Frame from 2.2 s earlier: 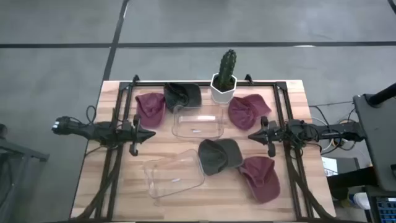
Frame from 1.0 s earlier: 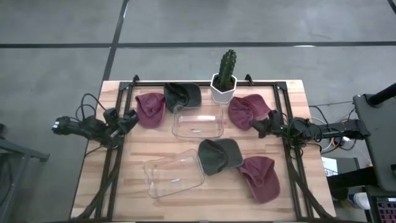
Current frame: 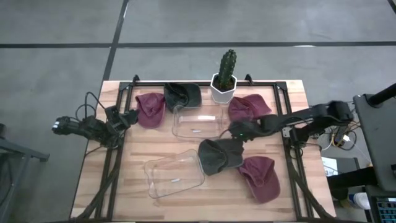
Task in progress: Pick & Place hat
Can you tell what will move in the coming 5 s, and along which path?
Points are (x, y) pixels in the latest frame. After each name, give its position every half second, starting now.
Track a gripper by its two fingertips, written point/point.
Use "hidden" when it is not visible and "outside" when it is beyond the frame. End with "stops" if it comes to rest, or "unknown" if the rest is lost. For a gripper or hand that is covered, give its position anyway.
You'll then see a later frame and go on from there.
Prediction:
dark green cap: (219, 155) (219, 155) (219, 154) (217, 148) (204, 133) (196, 123) (197, 125) stops
robot's left gripper: (141, 112)/(141, 112) (141, 111)/(141, 111) (141, 111)/(141, 111) (141, 110)/(141, 110) (141, 110)/(141, 110) (141, 110)/(141, 110) (141, 110)/(141, 110) (141, 110)/(141, 110) (142, 110)/(142, 110) (142, 108)/(142, 108) (154, 109)/(155, 110)
robot's right gripper: (229, 142)/(231, 137) (229, 144)/(230, 139) (232, 143)/(232, 143) (237, 138)/(237, 138) (222, 121)/(222, 120) (211, 110)/(211, 110) (210, 115)/(210, 115) (210, 119)/(211, 114) (214, 132)/(216, 125) (218, 146)/(220, 138) (214, 149)/(216, 142)

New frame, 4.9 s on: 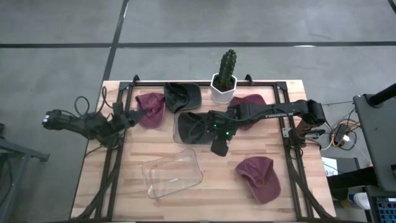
robot's left gripper: (153, 111)/(153, 111) (163, 103)/(165, 105) (173, 88)/(176, 89) (182, 77)/(185, 79) (184, 80)/(187, 82) (182, 81)/(185, 84) (184, 79)/(186, 82) (183, 82)/(185, 85) (180, 86)/(182, 89) (181, 84)/(183, 87) (182, 85)/(182, 86)
robot's right gripper: (214, 149)/(216, 142) (204, 145)/(205, 136) (212, 137)/(211, 129) (215, 139)/(215, 133) (215, 138)/(214, 132) (215, 137)/(214, 131) (214, 134)/(214, 128) (214, 133)/(214, 127) stops

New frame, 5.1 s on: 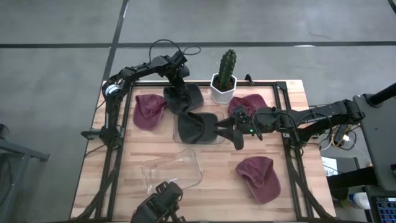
dark green cap: (183, 98) (181, 88) (185, 97) (190, 111) (195, 125) (197, 130) stops
robot's left gripper: (182, 85)/(182, 85) (179, 72)/(179, 72) (176, 68)/(176, 68) (188, 89)/(188, 90) (197, 109)/(197, 109) (200, 116)/(200, 116) (205, 115)/(206, 119) (206, 107)/(207, 112) (205, 99)/(207, 104) (207, 101)/(208, 107) (207, 102)/(209, 108)
robot's right gripper: (214, 131)/(214, 125) (214, 131)/(214, 125) (213, 130)/(215, 124) (215, 136)/(214, 130) (216, 137)/(214, 131) (216, 136)/(214, 129) (216, 136)/(214, 129) (217, 144)/(218, 140) (243, 169)/(248, 165) (270, 179)/(277, 175) (273, 181)/(281, 178)

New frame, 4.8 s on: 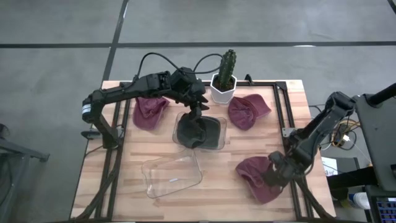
maroon cap: (260, 178) (259, 178) (257, 180) (250, 179) (236, 173) (210, 157) (182, 167) (175, 174) stops
robot's left gripper: (207, 102)/(209, 108) (207, 103)/(209, 108) (207, 103)/(209, 108) (209, 100)/(210, 105) (202, 90)/(204, 95) (186, 80)/(187, 86) (181, 81)/(181, 87) stops
robot's right gripper: (275, 182)/(282, 179) (269, 184)/(277, 181) (270, 182)/(272, 181) (264, 181)/(264, 181) (253, 172)/(253, 172) (229, 147)/(229, 146) (192, 149)/(192, 149) (182, 160)/(182, 159) (180, 161)/(179, 158) (189, 159)/(188, 154) (186, 144)/(186, 144)

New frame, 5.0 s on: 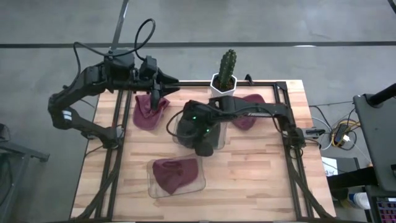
robot's left gripper: (178, 81)/(180, 87) (169, 72)/(171, 78) (172, 73)/(174, 79) (172, 74)/(175, 80) (174, 78)/(177, 83) stops
robot's right gripper: (186, 144)/(186, 144) (190, 135)/(190, 135) (220, 122)/(220, 122) (246, 130)/(247, 128) (255, 127)/(258, 119) (255, 126)/(259, 118) (258, 127)/(262, 119) (257, 126)/(257, 125) (256, 126)/(256, 125) (253, 126)/(254, 116) (254, 122)/(253, 113)

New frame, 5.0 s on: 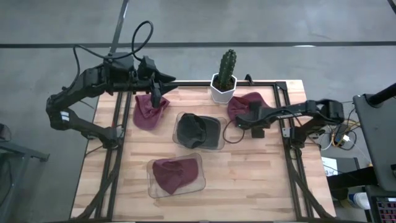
maroon cap: (246, 109) (247, 110) (248, 111) (243, 108) (225, 117) (199, 138) (178, 157) (180, 165) (179, 172) stops
robot's left gripper: (176, 79)/(178, 85) (176, 79)/(178, 84) (176, 78)/(178, 84) (176, 78)/(178, 84) (176, 79)/(178, 82) (176, 79)/(178, 82) (173, 83)/(176, 86) (173, 84)/(176, 88) (173, 85)/(176, 88) (163, 94)/(167, 97) (155, 110)/(161, 113)
robot's right gripper: (254, 122)/(253, 113) (256, 121)/(256, 121) (253, 124)/(253, 124) (249, 121)/(249, 121) (233, 134)/(233, 134) (205, 158)/(206, 158) (189, 172)/(189, 172) (191, 179)/(191, 178) (182, 191)/(182, 180) (181, 181)/(184, 168) (189, 168)/(192, 155)

